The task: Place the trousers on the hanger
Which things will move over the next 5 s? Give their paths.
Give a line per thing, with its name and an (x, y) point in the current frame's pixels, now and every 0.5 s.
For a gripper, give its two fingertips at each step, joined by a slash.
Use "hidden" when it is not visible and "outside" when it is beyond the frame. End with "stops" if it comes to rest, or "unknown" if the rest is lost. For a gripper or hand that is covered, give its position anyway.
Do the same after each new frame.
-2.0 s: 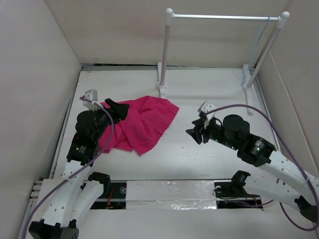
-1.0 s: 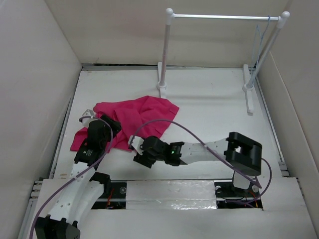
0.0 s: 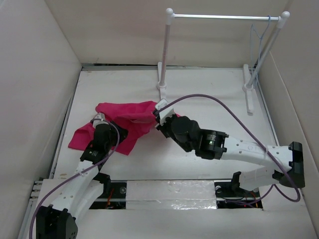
pink trousers: (126, 124) (135, 135) (162, 133) (165, 135) (168, 135) (170, 134) (170, 134) (170, 134) (168, 135) (165, 138) (165, 134)
robot's left gripper: (122, 134)/(126, 131) (125, 123)/(128, 121) (129, 116)/(132, 114) (118, 118)/(126, 112) (109, 141)/(115, 133) (113, 131)/(118, 125) (114, 129)/(120, 122) (116, 126)/(120, 121) (116, 119)/(117, 118) (110, 112)/(111, 111) (108, 82)/(109, 81)
robot's right gripper: (158, 117)/(158, 117) (149, 115)/(149, 115) (227, 110)/(227, 110) (195, 115)/(195, 115) (158, 150)/(158, 150) (155, 146)/(161, 137) (158, 137)/(158, 137) (140, 156)/(144, 147) (134, 153)/(134, 153) (131, 185)/(134, 168) (184, 123)/(187, 121)

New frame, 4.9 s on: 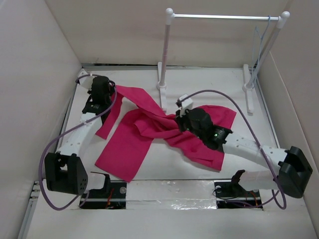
pink trousers: (165, 135) (164, 130) (165, 127) (164, 126) (164, 126) (172, 124) (180, 124) stops
robot's left gripper: (107, 85)/(108, 84) (110, 70)/(111, 69) (112, 93)/(122, 87) (139, 135)/(148, 133) (144, 147)/(152, 146) (143, 146)/(144, 145) (129, 131)/(134, 129) (125, 127)/(131, 123) (124, 130)/(132, 126) (126, 116)/(127, 115) (85, 102)/(86, 96)
robot's right gripper: (173, 119)/(173, 119) (218, 119)/(230, 122) (224, 123)/(233, 129) (225, 122)/(231, 126) (230, 124)/(230, 124) (248, 109)/(248, 109) (252, 98)/(260, 105) (218, 123)/(218, 123) (202, 133)/(202, 133) (193, 137)/(193, 137) (184, 138)/(184, 138)

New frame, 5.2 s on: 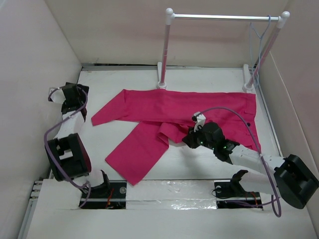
robot's left gripper: (81, 105)/(85, 88) (122, 105)/(125, 102) (120, 114)/(126, 110) (122, 114)/(129, 111) (125, 113)/(126, 113) (106, 87)/(107, 86) (128, 116)/(131, 116) (126, 112)/(130, 111) (123, 116)/(127, 115) stops
robot's right gripper: (182, 139)/(182, 139) (170, 138)/(170, 138) (174, 139)/(175, 138) (175, 142)/(175, 141) (176, 142)/(176, 142) (179, 141)/(179, 141) (180, 142)/(180, 142) stops

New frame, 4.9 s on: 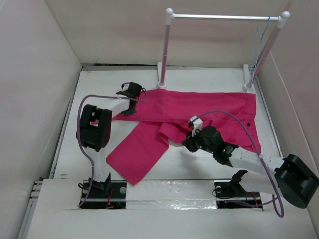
pink trousers: (178, 123) (174, 122) (173, 122) (173, 122) (173, 121) (173, 118) (171, 114) stops
robot's left gripper: (125, 114)/(127, 114) (93, 87)/(94, 86) (88, 101)/(98, 97) (117, 129)/(119, 128) (118, 145)/(128, 141) (121, 122)/(123, 121) (108, 119)/(120, 113) (98, 150)/(102, 143) (100, 147)/(102, 141) (79, 106)/(80, 105) (71, 103)/(72, 101)
robot's right gripper: (182, 142)/(182, 142) (182, 142)/(182, 142) (179, 137)/(179, 137) (178, 134)/(178, 134) (180, 134)/(180, 134) (180, 135)/(180, 135) (179, 135)/(179, 135) (180, 134)/(180, 134) (181, 133)/(181, 133) (195, 127)/(200, 126) (208, 127)/(222, 129)

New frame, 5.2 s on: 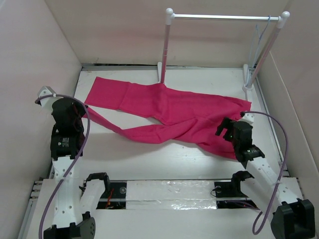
pink trousers: (172, 114) (172, 114) (166, 114) (163, 116) (167, 118) stops
robot's left gripper: (77, 102)/(78, 100) (77, 89)/(78, 88) (59, 88)/(61, 87) (67, 102)/(68, 101) (72, 109)/(73, 108) (79, 107)/(81, 106) (88, 96)/(94, 90) (86, 108)/(89, 103) (80, 136)/(82, 132) (80, 135)/(82, 129) (81, 130)/(81, 129)
robot's right gripper: (219, 127)/(234, 132) (237, 133)/(246, 141) (248, 117)/(248, 117) (253, 109)/(259, 115) (244, 119)/(253, 127) (218, 121)/(229, 124) (193, 130)/(205, 127) (192, 133)/(194, 132) (193, 133)/(196, 132) (194, 140)/(196, 139) (193, 143)/(194, 142)

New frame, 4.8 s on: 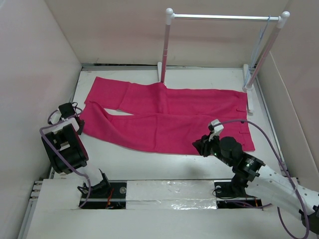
robot's left gripper: (80, 131)/(81, 128) (82, 114)/(83, 112) (75, 108)/(76, 106) (82, 107)/(83, 106) (93, 110)/(94, 109) (94, 110)/(96, 110) (95, 110)/(96, 110) (91, 109)/(92, 109) (88, 108)/(90, 107) (67, 104)/(68, 103) (71, 106)/(73, 105)
robot's right gripper: (193, 143)/(195, 141) (195, 146)/(195, 146) (205, 135)/(213, 135) (220, 128)/(220, 128) (245, 130)/(245, 130) (232, 118)/(232, 118) (245, 130)/(251, 137) (242, 144)/(246, 151) (254, 137)/(254, 137) (276, 134)/(276, 134) (266, 120)/(266, 120)

